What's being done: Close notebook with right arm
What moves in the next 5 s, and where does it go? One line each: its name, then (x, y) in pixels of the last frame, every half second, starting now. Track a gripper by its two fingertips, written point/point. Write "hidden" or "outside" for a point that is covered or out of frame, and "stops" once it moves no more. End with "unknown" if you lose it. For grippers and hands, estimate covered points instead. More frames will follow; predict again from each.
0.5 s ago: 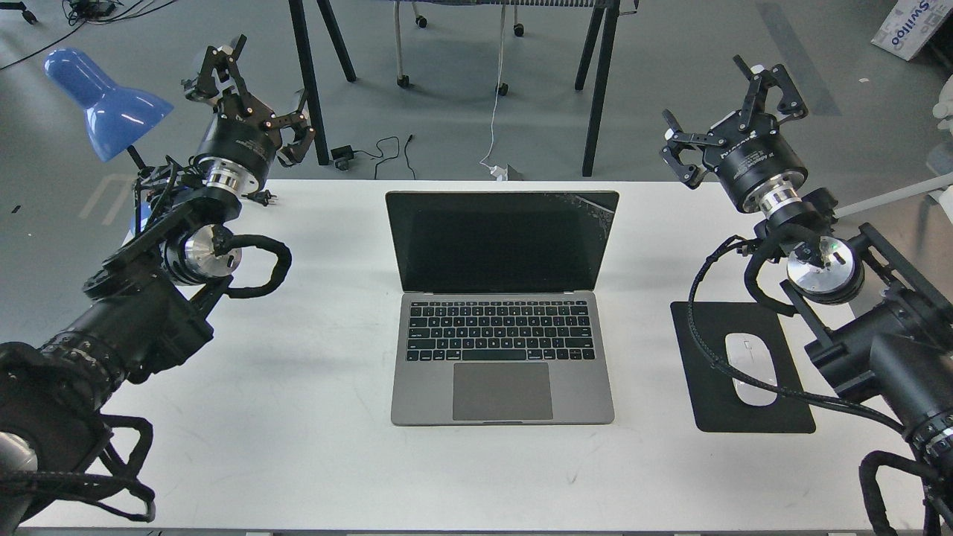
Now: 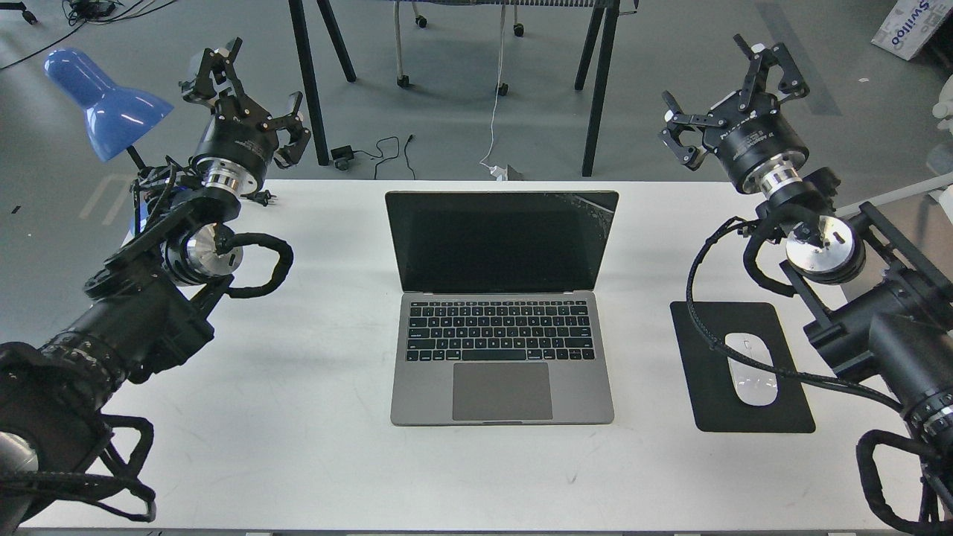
grey laptop: (502, 308) (502, 308) (502, 308) (502, 308) (502, 313) (503, 323) (503, 338) (503, 351) stops
robot's right gripper: (736, 37)/(669, 90) (632, 24)/(592, 88) (599, 47)/(570, 111) (575, 63)/(552, 128) (552, 88)/(539, 153) (538, 106)/(530, 171) (515, 144)/(516, 207) (490, 190)/(502, 248) (465, 257)/(489, 308) (476, 315)/(505, 360) (491, 334)/(520, 379)

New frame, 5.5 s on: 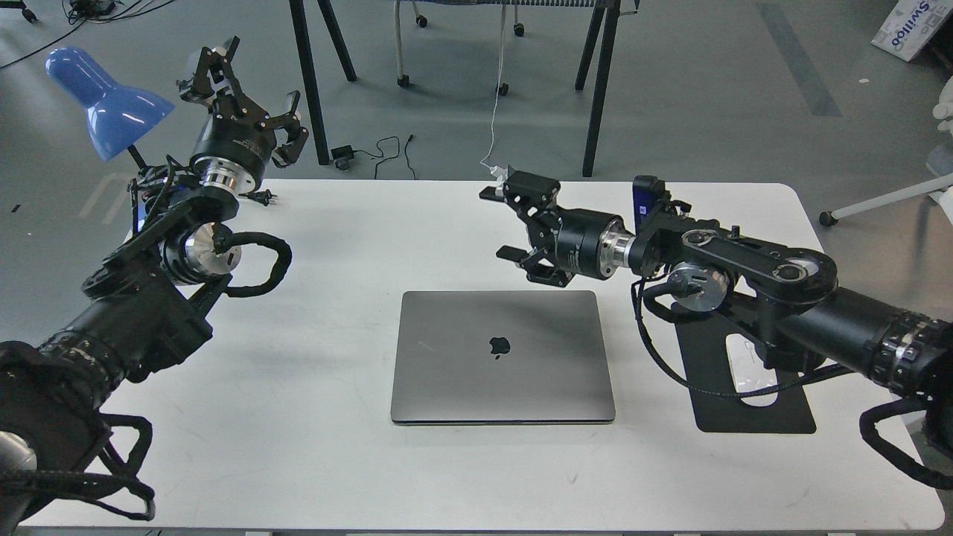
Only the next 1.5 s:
robot's right gripper: (483, 205)/(499, 260) (623, 3)/(585, 76) (720, 3)/(651, 62) (731, 41)/(655, 81)

